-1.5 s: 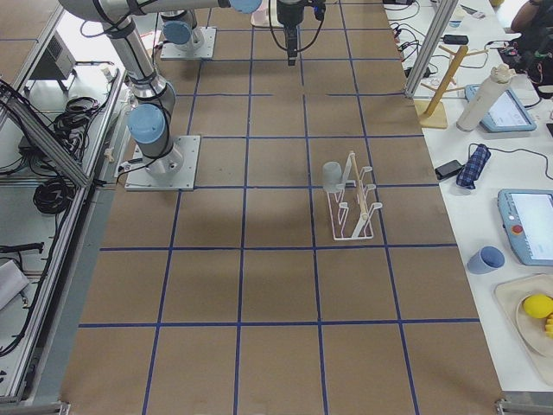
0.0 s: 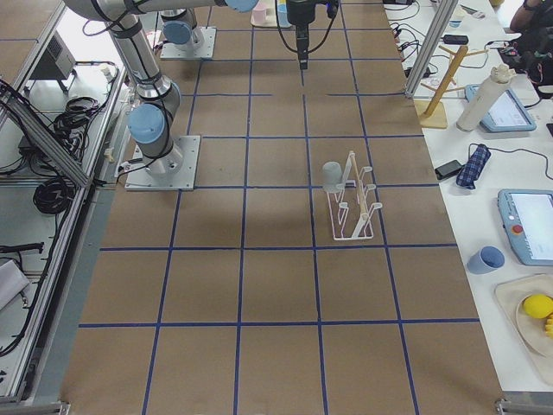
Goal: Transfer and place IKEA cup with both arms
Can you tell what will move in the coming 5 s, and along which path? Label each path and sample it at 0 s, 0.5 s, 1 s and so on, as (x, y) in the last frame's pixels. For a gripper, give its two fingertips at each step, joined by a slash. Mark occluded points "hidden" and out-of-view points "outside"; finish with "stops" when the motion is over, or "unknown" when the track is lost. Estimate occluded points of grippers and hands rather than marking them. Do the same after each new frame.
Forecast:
pale grey plastic cup: (333, 176) (333, 176) (333, 176) (333, 176) (333, 176) (333, 176) (332, 175) (332, 173) (329, 157) (313, 128) (297, 99)
robot's right gripper: (306, 55)/(306, 72) (328, 97)/(332, 116) (334, 130)/(339, 149) (328, 151)/(333, 169) (327, 157)/(331, 175) (329, 161)/(334, 179) (329, 164)/(334, 180) (332, 164)/(335, 176) (328, 146)/(332, 158) (309, 114)/(312, 126) (296, 88)/(298, 102)

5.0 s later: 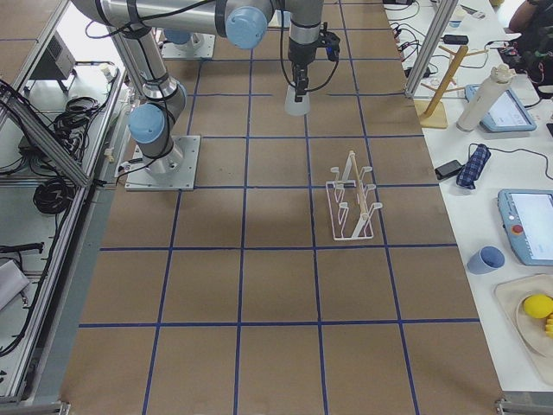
pale grey plastic cup: (297, 100) (295, 84) (293, 67) hidden hidden hidden hidden hidden hidden hidden hidden
robot's left gripper: outside outside outside outside (283, 9)/outside (284, 15)/outside (288, 11)/outside (285, 12)/outside (282, 10)/outside (283, 9)/outside (287, 7)/outside
robot's right gripper: (297, 90)/(299, 103) (291, 69)/(294, 82) (291, 58)/(293, 72) (292, 34)/(290, 53) outside/(289, 17) outside outside outside stops

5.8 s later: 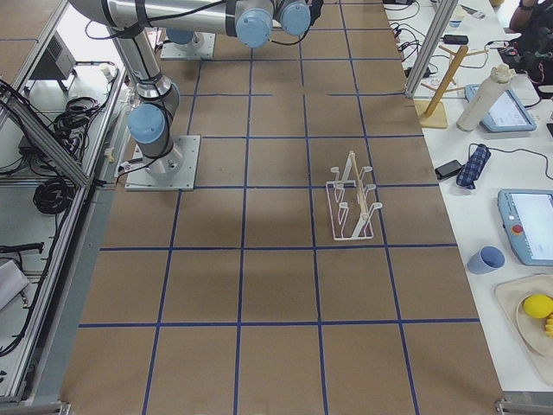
robot's left gripper: (285, 3)/outside outside outside outside (289, 0)/outside (281, 17)/(282, 17) (281, 24)/(281, 23) (282, 5)/(282, 5) outside outside outside
robot's right gripper: outside outside outside/(281, 1) outside/(288, 8) (295, 20)/(288, 47) (284, 55)/(281, 75) (287, 54)/(284, 70) (290, 51)/(287, 67) (288, 51)/(285, 66) stops

